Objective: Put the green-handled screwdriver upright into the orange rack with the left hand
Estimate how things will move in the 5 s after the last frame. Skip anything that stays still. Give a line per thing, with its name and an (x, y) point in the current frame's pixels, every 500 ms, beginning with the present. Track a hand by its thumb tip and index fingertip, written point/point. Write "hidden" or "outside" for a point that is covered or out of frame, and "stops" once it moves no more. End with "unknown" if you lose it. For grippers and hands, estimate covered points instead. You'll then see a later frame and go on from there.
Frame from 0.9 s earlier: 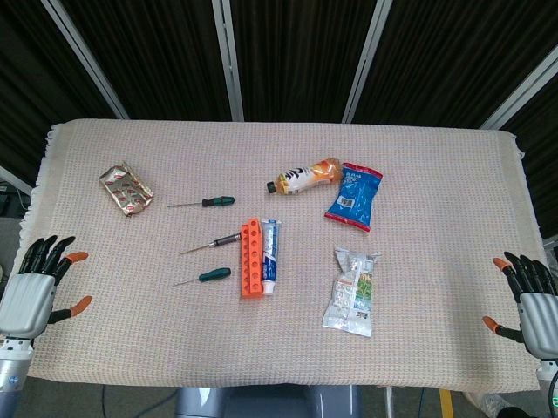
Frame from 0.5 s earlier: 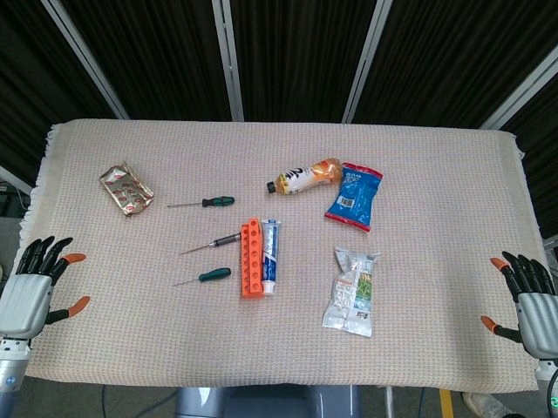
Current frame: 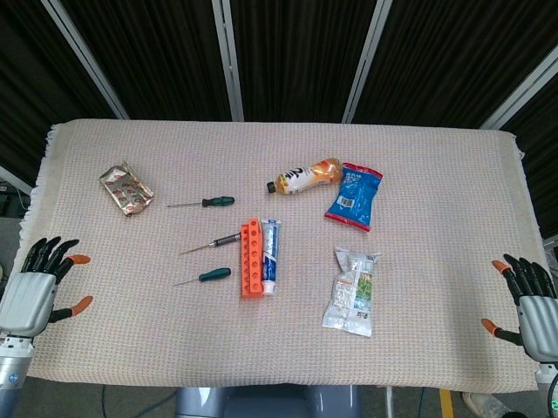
green-handled screwdriver: (208, 203) (208, 203) (208, 203) (208, 203) (208, 203) (208, 203) (208, 203) (207, 202) (208, 199) (217, 193) (215, 192)
left robot hand: (92, 298)/(89, 259) (109, 284)/(111, 259) (148, 256)/(154, 227) (181, 228)/(189, 201) (201, 210)/(207, 189) (212, 208)/(216, 190) (220, 208)/(223, 193) (223, 208)/(225, 197) (225, 206)/(227, 195) (228, 197)/(232, 186) (217, 192)/(222, 179)
right robot hand: (482, 320)/(493, 261) (483, 319)/(493, 261) (490, 321)/(503, 264) (497, 323)/(512, 266) (504, 324)/(522, 266) (512, 325)/(532, 267) (519, 328)/(541, 270) (524, 330)/(548, 271) (526, 330)/(551, 272) (519, 329)/(544, 271) (511, 326)/(534, 269)

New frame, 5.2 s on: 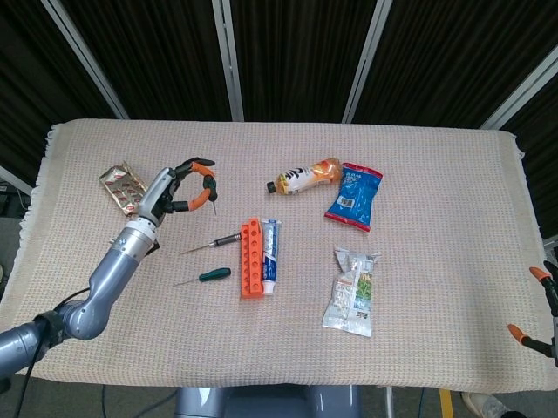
green-handled screwdriver: (211, 192) (235, 215) (249, 223) (249, 224) (249, 228) (249, 237) (247, 245) (247, 247) stops
left robot hand: (208, 191)/(214, 177) (229, 211)/(238, 198) (244, 220)/(253, 207) (243, 221)/(252, 209) (245, 226)/(254, 214) (245, 237)/(255, 226) (242, 246)/(251, 234) (242, 249)/(251, 236) (245, 250)/(254, 237) stops
right robot hand: (508, 326)/(530, 268) (512, 328)/(535, 270) (515, 330)/(541, 273) stops

